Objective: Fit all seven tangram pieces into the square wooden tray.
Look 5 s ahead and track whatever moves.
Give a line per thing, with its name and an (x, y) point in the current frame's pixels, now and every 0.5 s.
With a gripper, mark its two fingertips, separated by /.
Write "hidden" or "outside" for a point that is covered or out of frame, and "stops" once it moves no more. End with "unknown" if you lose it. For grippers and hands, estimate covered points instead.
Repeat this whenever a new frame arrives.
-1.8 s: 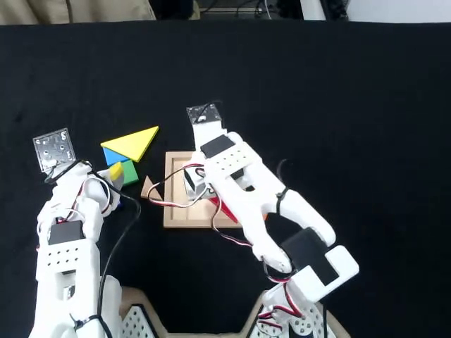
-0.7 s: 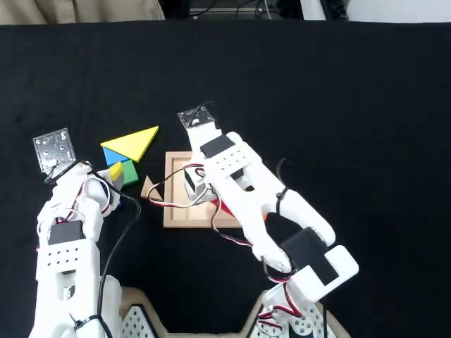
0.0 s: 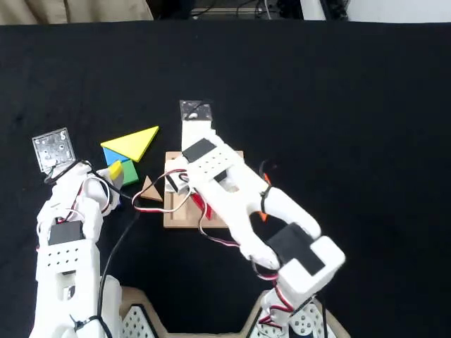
red large triangle: (204, 189) (206, 188) (206, 188) (206, 188) (206, 188) (206, 188) (210, 190) (218, 194) (223, 203) (223, 205) (218, 200)
square wooden tray: (205, 189) (205, 189) (205, 189) (205, 189) (205, 189) (205, 189) (206, 192) (208, 196) (211, 203) stops
left gripper: (118, 165)/(103, 184) (118, 165)/(103, 184) (118, 165)/(103, 184) (118, 165)/(103, 184) (107, 169)/(97, 184) (97, 172)/(92, 185) stops
right gripper: (187, 189)/(210, 183) (185, 189)/(212, 183) (197, 173)/(218, 164) (204, 154)/(222, 145) (208, 155)/(224, 145) (207, 167)/(222, 156) (209, 173)/(224, 162) (217, 177)/(231, 166) (225, 186)/(239, 176) (227, 214)/(241, 203) (212, 222)/(227, 210)

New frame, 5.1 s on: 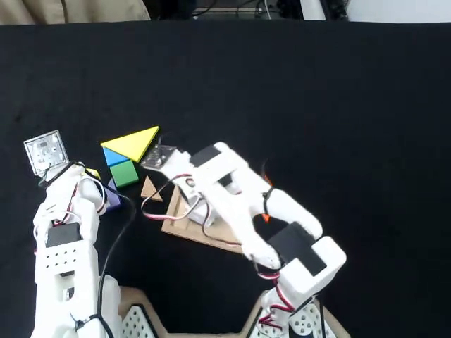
red large triangle: (217, 199) (215, 196) (214, 199) (209, 210) (204, 221) (202, 227) stops
right gripper: (209, 223)/(224, 211) (219, 186)/(235, 176) (225, 187)/(240, 178) (225, 187)/(241, 178) (225, 186)/(242, 178) (223, 185)/(240, 177) (218, 183)/(234, 175) (213, 181)/(229, 173) (212, 182)/(228, 174) stops

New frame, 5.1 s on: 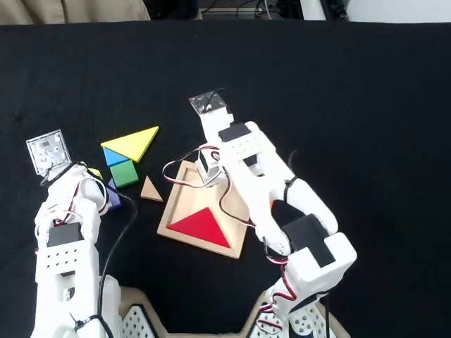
red large triangle: (202, 227) (202, 227) (202, 227) (202, 227) (202, 227) (202, 227) (202, 227) (202, 226) (206, 219) (209, 211) (209, 211)
square wooden tray: (209, 208) (209, 208) (209, 208) (209, 208) (209, 208) (209, 208) (209, 208) (209, 207) (210, 200) (209, 192) (209, 192)
left gripper: (98, 173)/(93, 186) (98, 173)/(93, 186) (101, 172)/(95, 185) (112, 175)/(104, 187) stops
right gripper: (213, 184)/(229, 177) (214, 188)/(230, 180) (212, 190)/(228, 182) (210, 192)/(225, 184) (208, 192)/(223, 184) (203, 194)/(218, 185) (209, 195)/(224, 187) (232, 193)/(246, 186) (233, 178)/(247, 171) (221, 169)/(236, 162) (229, 174)/(244, 167)

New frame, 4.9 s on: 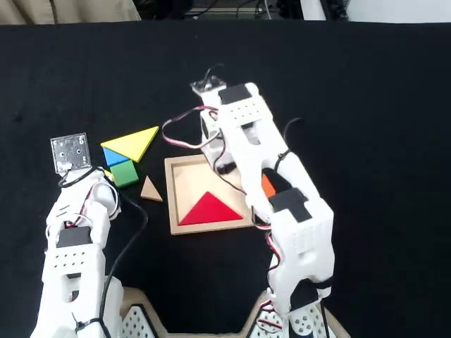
left gripper: (110, 175)/(101, 188) (110, 175)/(101, 188) (109, 175)/(101, 188) (118, 184)/(109, 195) (124, 198)/(114, 206) (125, 201)/(115, 208) (125, 201)/(115, 208) (125, 201)/(115, 208) (125, 199)/(114, 207) (120, 189)/(110, 198) (115, 174)/(104, 185)
right gripper: (222, 173)/(237, 166) (255, 176)/(274, 171) (288, 180)/(311, 176) (279, 189)/(301, 186) (275, 197)/(296, 195) (274, 199)/(295, 197) (274, 201)/(295, 199) (273, 204)/(294, 201) stops

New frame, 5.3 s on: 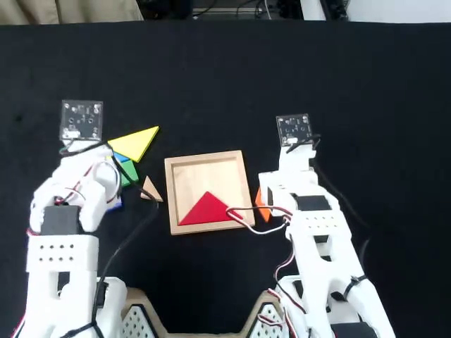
yellow large triangle: (133, 144) (133, 144) (133, 144) (133, 144) (133, 144) (132, 142) (132, 142) (133, 143) (136, 140) (147, 146) (128, 155)
left gripper: (111, 162)/(100, 173) (108, 158)/(88, 162) (131, 159)/(114, 147) (137, 160)/(119, 143) (138, 161)/(117, 141) (139, 162)/(117, 141) (139, 162)/(119, 141) (141, 162)/(123, 141) (145, 159)/(129, 137) (165, 151)/(147, 141) (184, 168)/(169, 168)
right gripper: (272, 206)/(293, 204) (272, 206)/(293, 204) (272, 207)/(293, 204) (271, 209)/(292, 205) (270, 212)/(291, 207) (270, 213)/(291, 207) (270, 213)/(291, 207) (270, 213)/(291, 207) (270, 213)/(291, 207) (274, 211)/(295, 206) (281, 208)/(302, 205)

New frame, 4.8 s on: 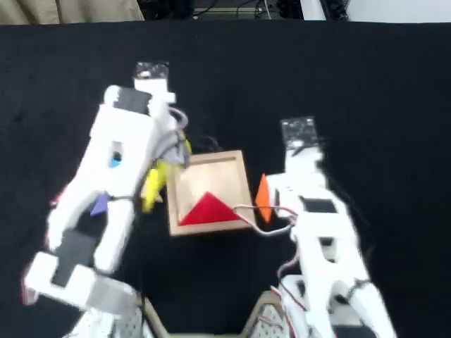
yellow large triangle: (160, 174) (79, 127) (79, 127) (79, 127) (79, 127) (79, 127) (79, 127) (80, 128) (85, 124) stops
tan small triangle: (150, 191) (159, 199) stops
left gripper: (183, 163)/(168, 162) (185, 176)/(171, 176) (111, 150)/(89, 139) (88, 143)/(66, 128) (80, 146)/(59, 128) (82, 148)/(61, 128) (89, 149)/(67, 127) (96, 146)/(77, 124) (106, 136)/(87, 120) (76, 124)/(58, 112) (54, 123)/(37, 115)

